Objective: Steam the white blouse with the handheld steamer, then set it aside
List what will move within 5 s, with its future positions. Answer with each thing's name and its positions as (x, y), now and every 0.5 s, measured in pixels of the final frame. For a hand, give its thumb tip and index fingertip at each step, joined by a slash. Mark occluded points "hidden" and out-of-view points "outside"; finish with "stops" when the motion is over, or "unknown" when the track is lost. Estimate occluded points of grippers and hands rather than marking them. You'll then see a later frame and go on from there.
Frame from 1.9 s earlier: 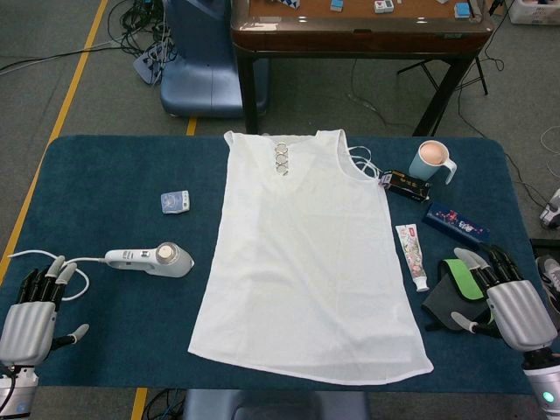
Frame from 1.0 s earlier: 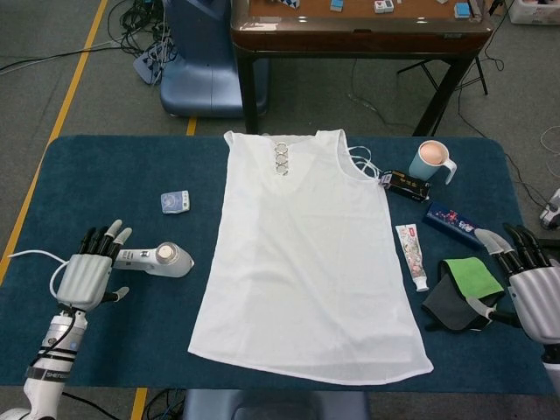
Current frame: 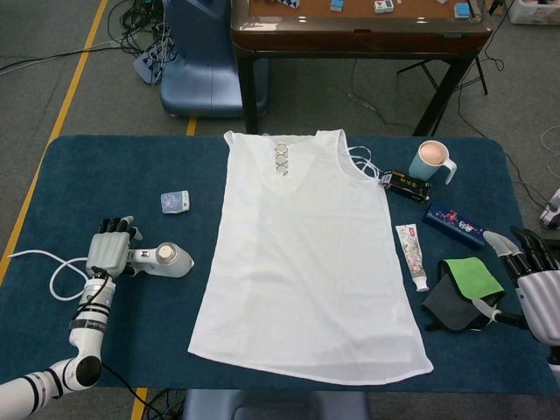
white handheld steamer: (153, 261) (153, 261) (153, 261) (156, 260) (156, 255) (165, 254) (188, 264) (215, 269) (231, 271) (242, 274) (252, 277)
left robot hand: (136, 272)/(140, 236) (140, 268)/(143, 241) (143, 267)/(143, 246) (146, 266)/(148, 246) (145, 261)/(146, 241) (153, 261)/(155, 240) (173, 270)/(177, 248) (202, 273)/(207, 251) (220, 274)/(225, 253) (231, 276)/(237, 256) (242, 279)/(249, 259)
right robot hand: (473, 300)/(485, 233) (475, 301)/(487, 234) (478, 303)/(490, 235) (476, 303)/(488, 235) (473, 303)/(484, 236) (454, 310)/(456, 245) (423, 328)/(410, 271) (387, 337)/(364, 298) (370, 350)/(343, 311) (367, 359)/(340, 317) (367, 362)/(340, 320)

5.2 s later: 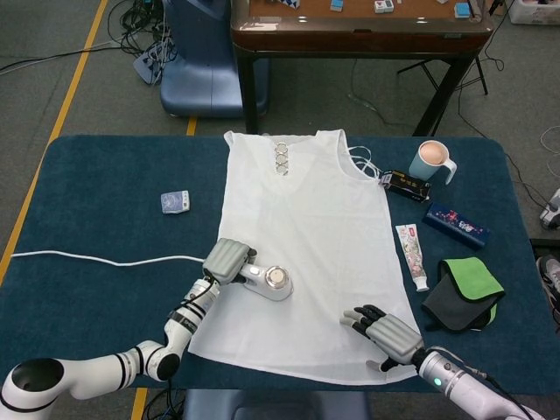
white handheld steamer: (256, 278) (229, 271) (220, 275) (242, 286) (243, 274) (239, 262) (236, 264) (233, 288) (226, 300) (210, 291) (174, 262)
left robot hand: (246, 280)/(253, 260) (219, 274)/(225, 253) (209, 278)/(215, 256) (230, 286)/(238, 264) (233, 275)/(239, 254) (228, 264)/(234, 243) (226, 266)/(231, 245) (221, 289)/(228, 267) (213, 301)/(222, 279) (196, 294)/(204, 271) (162, 267)/(165, 244)
right robot hand: (367, 362)/(340, 320) (365, 362)/(338, 320) (365, 363)/(337, 321) (367, 363)/(340, 321) (367, 363)/(341, 320) (366, 363)/(340, 321) (365, 364)/(339, 322) (367, 367)/(339, 325) (369, 369)/(342, 326) (372, 360)/(347, 314) (394, 330)/(375, 274)

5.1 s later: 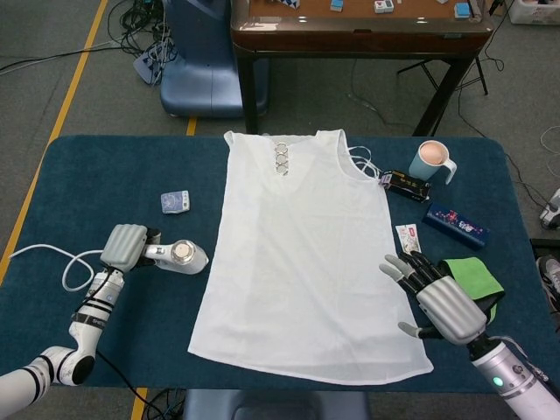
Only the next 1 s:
white handheld steamer: (167, 256) (155, 259) (157, 262)
left robot hand: (155, 262)/(157, 239) (143, 264)/(150, 239) (144, 272)/(144, 217)
right robot hand: (399, 325)/(381, 266) (405, 321)/(389, 261) (412, 317)/(398, 256)

